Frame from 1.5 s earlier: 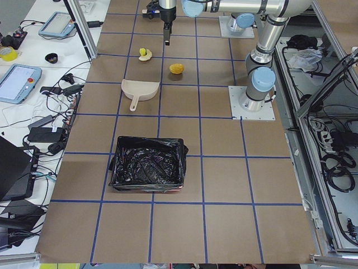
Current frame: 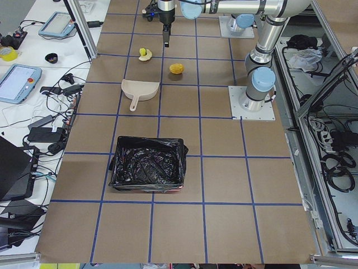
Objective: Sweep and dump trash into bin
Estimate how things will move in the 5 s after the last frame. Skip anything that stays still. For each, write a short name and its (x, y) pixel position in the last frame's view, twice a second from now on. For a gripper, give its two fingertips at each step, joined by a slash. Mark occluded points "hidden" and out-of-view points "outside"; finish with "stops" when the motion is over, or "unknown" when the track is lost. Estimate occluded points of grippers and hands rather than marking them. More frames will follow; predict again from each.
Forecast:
robot's left gripper: (167, 47)/(168, 36) (164, 52)/(164, 42) (158, 55)/(156, 45) (153, 57)/(145, 48) (151, 64)/(139, 57) (144, 71)/(129, 67) (134, 77)/(120, 73) (134, 89)/(120, 88) (137, 95)/(123, 95) (139, 97)/(126, 98) (143, 101)/(130, 103)
robot's right gripper: outside outside outside outside outside (164, 0)/outside (166, 8)/(164, 1) (169, 12)/(166, 6) (170, 11)/(168, 4) (172, 14)/(171, 8) (172, 12)/(171, 8)

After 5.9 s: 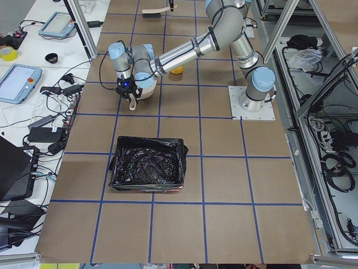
beige dustpan: (138, 91) (134, 87) (133, 83) (136, 78) (139, 73) (142, 69) (144, 68) stops
beige hand brush: (157, 11) (157, 11) (156, 12) (156, 17) (155, 21) (152, 29) (149, 36) (148, 42) (151, 45) (153, 49) (155, 48)
robot's left gripper: (137, 103)/(132, 104) (132, 101)/(126, 101) (131, 93)/(125, 94) (132, 86)/(127, 86) (135, 82)/(130, 82) (141, 78)/(136, 79) (142, 77)/(137, 77) stops
robot's right gripper: (172, 12)/(171, 8) (172, 11)/(171, 9) (171, 10)/(171, 8) (168, 12)/(168, 10) (169, 21)/(169, 19) (166, 30)/(167, 28) (162, 38)/(163, 36) (161, 43)/(162, 41) (166, 45)/(167, 43) (168, 50)/(168, 47) (169, 54)/(169, 51)

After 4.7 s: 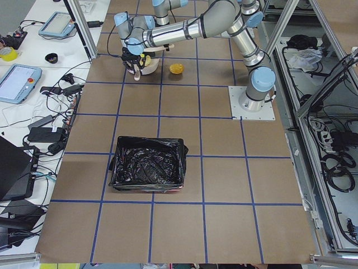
beige dustpan: (142, 66) (142, 67) (142, 67) (142, 68) (144, 74) (156, 79) (164, 83) (169, 86) (171, 85) (171, 81) (171, 79)
beige hand brush: (154, 50) (157, 46) (160, 42) (162, 39) hidden hidden hidden hidden (188, 58) (190, 63) (189, 66)
yellow-green sponge piece: (142, 57) hidden hidden hidden (142, 71) (154, 77) (162, 81) (166, 84) (169, 83) (169, 80) (169, 78)
pale curved bread piece: (145, 62) (145, 63) (144, 64) (144, 66) (145, 72) (158, 79) (165, 83) (170, 85) (172, 85) (172, 81) (173, 79)
robot's left gripper: (141, 76)/(136, 76) (141, 74)/(136, 74) (140, 75)/(135, 75) (137, 79)/(131, 79) (137, 86)/(131, 86) (151, 93)/(145, 94) (167, 98)/(162, 99) (175, 100)/(170, 101) (176, 94)/(171, 95) (176, 91)/(171, 92) (176, 89)/(171, 90)
robot's right gripper: (168, 51)/(168, 49) (169, 53)/(170, 51) (173, 42)/(173, 40) (181, 36)/(181, 34) (193, 37)/(193, 35) (203, 46)/(203, 43) (208, 52)/(208, 50) (206, 55)/(207, 53) (206, 57)/(206, 55) (205, 65)/(205, 62) (204, 71)/(204, 68)

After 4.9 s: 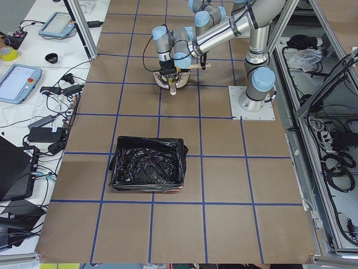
beige dustpan: (171, 80) (172, 78) (173, 76) (170, 75) (164, 74) (157, 73) (153, 85) (148, 97) (145, 110) (145, 123) (153, 138)
beige hand brush: (190, 68) (189, 61) (188, 54) (183, 45) (172, 34) (162, 23) (158, 17) (154, 11) (152, 8) (153, 9) (155, 11)
yellow-green sponge piece: (169, 78) hidden hidden hidden hidden (153, 69) (149, 81) (144, 93) (142, 107) (143, 122) (152, 136)
pale curved bread piece: (172, 80) (173, 78) (174, 76) (171, 75) (164, 75) (157, 74) (154, 86) (151, 98) (149, 111) (150, 124) (159, 138)
orange-yellow bread roll: (176, 71) (175, 69) (175, 68) (172, 66) (165, 65) (158, 63) (154, 75) (150, 86) (147, 99) (148, 111) (155, 125)
robot's left gripper: (176, 89)/(171, 90) (174, 86)/(169, 87) (170, 84)/(165, 84) (167, 87)/(162, 86) (159, 85)/(154, 85) (153, 86)/(148, 86) (148, 96)/(142, 95) (143, 113)/(137, 112) (139, 127)/(132, 126) (141, 144)/(134, 143) (146, 159)/(139, 159)
robot's right gripper: (204, 70)/(204, 67) (203, 70)/(204, 68) (202, 62)/(202, 60) (201, 50)/(201, 47) (190, 38)/(190, 35) (179, 26)/(179, 23) (173, 13)/(173, 10) (169, 10)/(169, 8) (166, 9)/(166, 7) (167, 9)/(167, 8) (171, 14)/(171, 12)

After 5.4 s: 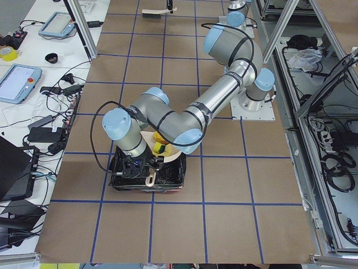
beige dustpan: (159, 151) (161, 162) (160, 171) (157, 178) (154, 184) (151, 184) (148, 185) (146, 185) (141, 161) (137, 137) (133, 114)
yellow-green sponge piece: (159, 148) (160, 159) (158, 167) (154, 173) (150, 178) (148, 172) (146, 166) (144, 160) stops
pale curved bread piece: (166, 150) (168, 161) (166, 169) (162, 176) (158, 181) (153, 174) (149, 168) (144, 161) stops
orange-yellow bread roll: (162, 137) (163, 148) (161, 156) (157, 162) (154, 168) (159, 163) (164, 158) (168, 154) stops
robot's left gripper: (158, 171)/(150, 172) (162, 185)/(154, 185) (159, 196)/(151, 196) (155, 204)/(146, 204) (149, 205)/(141, 206) (139, 200)/(130, 201) (135, 200)/(126, 200) (136, 198)/(127, 199) (125, 175)/(116, 175) (118, 149)/(110, 149) (117, 124)/(111, 123)
robot's right gripper: (172, 14)/(172, 12) (171, 14)/(172, 12) (171, 14)/(171, 12) (171, 14)/(171, 12) (171, 14)/(171, 12) (171, 15)/(171, 10) (169, 13)/(170, 7) (168, 7)/(169, 0) (169, 0)/outside outside outside

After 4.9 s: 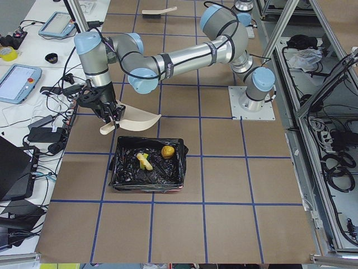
beige dustpan: (133, 118) (133, 101) (128, 95) (129, 91) (132, 86) (137, 85) (142, 86) (140, 88) (141, 88) stops
robot's left gripper: (117, 129)/(110, 128) (119, 112)/(113, 111) (123, 108)/(117, 108) (122, 104)/(116, 105) (127, 97)/(122, 97) (135, 97)/(130, 98) (139, 97)/(134, 98) (137, 99)/(132, 100) (138, 98)/(133, 99) (140, 99)/(135, 100) (141, 98)/(128, 98)
robot's right gripper: outside outside (170, 2)/outside outside outside outside stops

